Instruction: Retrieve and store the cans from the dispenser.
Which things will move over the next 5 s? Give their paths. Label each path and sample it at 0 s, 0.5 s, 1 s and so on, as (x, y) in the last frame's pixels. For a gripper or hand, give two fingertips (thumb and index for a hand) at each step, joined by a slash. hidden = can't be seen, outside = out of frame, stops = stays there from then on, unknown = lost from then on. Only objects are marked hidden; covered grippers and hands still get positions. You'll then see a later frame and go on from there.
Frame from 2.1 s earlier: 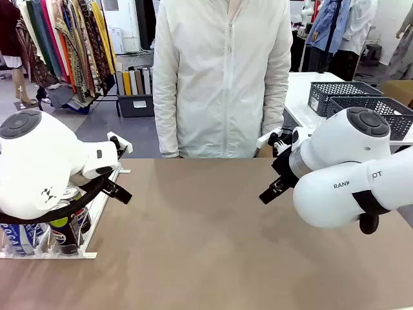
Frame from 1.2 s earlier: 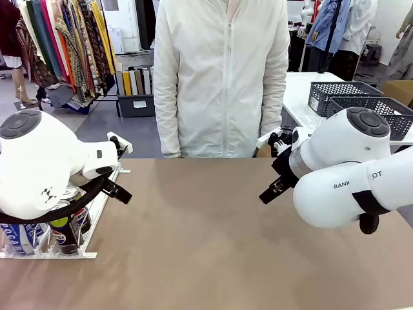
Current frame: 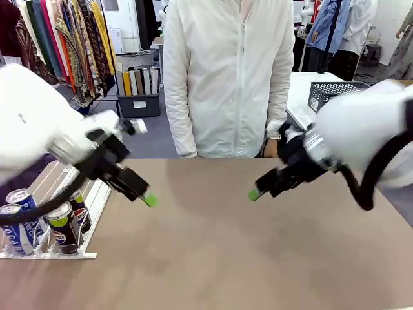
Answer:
dark gray plastic basket: (370, 118) (370, 118) (370, 118) (364, 133) (353, 157) (342, 181) (338, 190) (334, 197) stops
hand on the left: outside (286, 154)/(283, 162) (327, 127)/(331, 138) (339, 115)/(347, 130) (315, 126)/(317, 142) (290, 136)/(288, 154) (284, 141)/(283, 160) (267, 147)/(265, 163) (210, 157)/(206, 162) (175, 168)/(171, 175) (180, 169)/(175, 176)
hand on the right: (265, 157)/(268, 164) (280, 145)/(286, 149) (312, 113)/(321, 113) (329, 106)/(339, 105) (331, 121)/(342, 121) (334, 137)/(344, 137) (334, 141)/(338, 147) (319, 146)/(319, 155) (257, 154)/(262, 158) (251, 156)/(256, 164) (250, 157)/(254, 165)
robot's left gripper: (155, 207)/(139, 199) (39, 144)/(38, 166) outside outside outside outside (33, 209)/outside (56, 206)/(18, 211) (57, 209)/(20, 215) (71, 213)/(34, 218) (77, 215)/(42, 218)
robot's right gripper: (272, 197)/(251, 200) (353, 156)/(359, 131) outside outside outside stops

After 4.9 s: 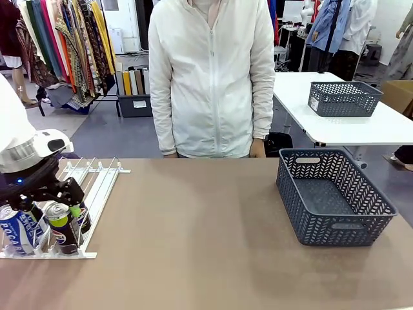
black Pepsi can: (63, 228) (63, 228) (62, 228) (62, 227) (35, 211) (14, 185) (19, 190) (109, 170) (194, 181) (209, 199) (210, 203)
black Pepsi can: (75, 210) (75, 210) (75, 210) (75, 210) (66, 224) (64, 227) stops
hand on the left: (179, 169)/(175, 176) (180, 169)/(176, 176) (181, 169)/(176, 176) outside (202, 169)/(197, 176) (212, 168)/(206, 175) (212, 168)/(206, 175) (203, 170)/(197, 177) outside outside outside
hand on the right: (250, 157)/(254, 165) (250, 157)/(254, 165) (249, 157)/(254, 165) (249, 156)/(253, 164) (259, 158)/(264, 166) (280, 161)/(284, 169) (283, 163)/(286, 170) (270, 162)/(274, 169) (266, 161)/(270, 168) stops
robot's left gripper: (76, 215)/(41, 218) (78, 216)/(43, 219) (76, 218)/(52, 220) (75, 218)/(52, 220) (51, 202)/(22, 203) (22, 169)/outside (29, 176)/outside (113, 160)/(85, 158) (214, 179)/(195, 173) (221, 195)/(203, 189) (222, 200)/(203, 194)

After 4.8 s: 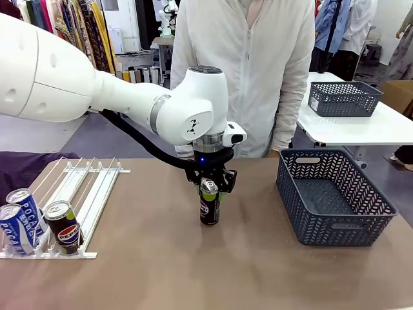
black Pepsi can: (210, 203) (210, 203) (211, 203) (218, 199) (256, 183) (293, 166) (323, 155) (327, 166) (329, 174) stops
hand on the left: outside outside outside (232, 151)/(233, 161) (264, 145)/(270, 158) (297, 139)/(307, 155) (321, 134)/(333, 151) (309, 133)/(314, 147) (280, 132)/(279, 142) (204, 145)/(201, 153) (178, 168)/(173, 175)
hand on the right: (266, 163)/(270, 170) (266, 163)/(270, 170) (265, 162)/(269, 169) (265, 162)/(269, 169) outside outside outside outside (279, 155)/(283, 162) (260, 158)/(264, 165) (253, 158)/(258, 166)
robot's left gripper: (221, 199)/(203, 193) (226, 195)/(201, 187) (221, 156)/(190, 150) (113, 104)/(82, 115) outside outside outside outside (58, 197)/(20, 198) (61, 196)/(24, 196) (73, 201)/(37, 204)

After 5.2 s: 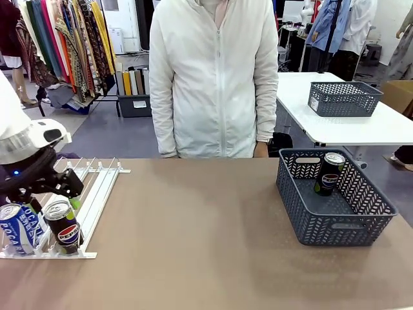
black Pepsi can: (64, 227) (64, 227) (64, 227) (64, 227) (61, 225) (45, 203) (22, 176) (28, 176) (146, 196) (166, 203) (186, 210)
hand on the left: (180, 170)/(175, 178) (176, 170)/(171, 178) (181, 170)/(176, 178) outside (200, 168)/(195, 175) (202, 167)/(196, 174) (202, 167)/(197, 174) (201, 167)/(196, 174) (201, 167)/(196, 174) outside outside
hand on the right: (254, 158)/(258, 166) (256, 158)/(261, 166) (256, 156)/(261, 164) (256, 154)/(260, 160) (266, 156)/(270, 164) (268, 157)/(271, 164) (267, 158)/(271, 165) (266, 158)/(270, 165) stops
robot's left gripper: (77, 208)/(41, 211) (82, 215)/(48, 218) (81, 216)/(46, 219) (77, 219)/(51, 221) (76, 220)/(52, 221) (54, 188)/(26, 189) (33, 165)/(1, 167) (44, 167)/(13, 170) (155, 186)/(131, 188) (214, 203)/(193, 201) (215, 209)/(195, 204)

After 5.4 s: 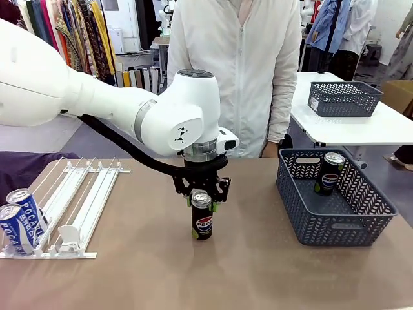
black Pepsi can: (202, 216) (202, 216) (202, 216) (231, 191) (259, 167) (284, 150) (294, 161) (303, 172) stops
hand on the left: outside outside (207, 138)/(205, 143) (236, 137)/(236, 144) (265, 135)/(267, 145) (284, 134)/(288, 146) (267, 134)/(269, 144) (250, 134)/(249, 142) outside outside outside
robot's left gripper: (215, 209)/(193, 204) (216, 188)/(184, 182) (160, 155)/(122, 158) outside outside outside outside outside outside (7, 199)/outside (18, 209)/outside

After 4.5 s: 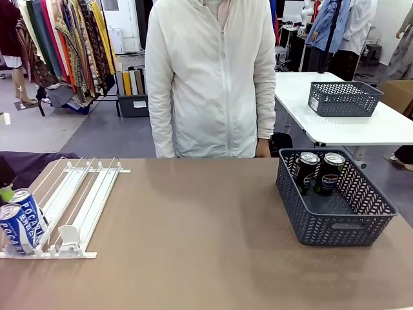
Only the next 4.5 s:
dark gray plastic basket: (334, 197) (334, 197) (334, 197) (334, 197) (337, 193) (351, 175) (367, 134) (372, 120) stops
black Pepsi can: (329, 174) (329, 174) (329, 174) (329, 174) (330, 171) (337, 155) (346, 127) (352, 118) (354, 117) (355, 116)
black Pepsi can: (305, 174) (305, 174) (305, 174) (305, 174) (307, 171) (319, 156) (342, 123) (347, 112) stops
blue Pocari Sweat can: (17, 230) (17, 230) (17, 230) (17, 230) (17, 230) (16, 230) (15, 226) (3, 192) (0, 180) (0, 174)
blue Pocari Sweat can: (28, 213) (28, 213) (28, 213) (28, 213) (28, 213) (28, 213) (28, 213) (20, 227) (17, 230) (17, 230)
hand on the left: outside outside (195, 162)/(194, 170) (261, 136)/(268, 149) (290, 156)/(289, 175) (306, 145)/(313, 160) (343, 122)/(357, 131) (359, 115)/(374, 120) (316, 132)/(323, 138) (260, 154)/(257, 161)
hand on the right: (256, 156)/(261, 164) (258, 160)/(263, 167) (271, 155)/(277, 156) (331, 138)/(339, 145) (337, 150)/(349, 155) (335, 134)/(346, 137) (330, 109)/(337, 107) (330, 101)/(336, 99) (311, 122)/(317, 122) (287, 149)/(293, 151)
robot's left gripper: (7, 199)/outside (18, 209)/outside (36, 215)/outside (37, 219)/outside (33, 223)/outside (26, 227)/(3, 228) (26, 226)/(2, 227) outside outside outside

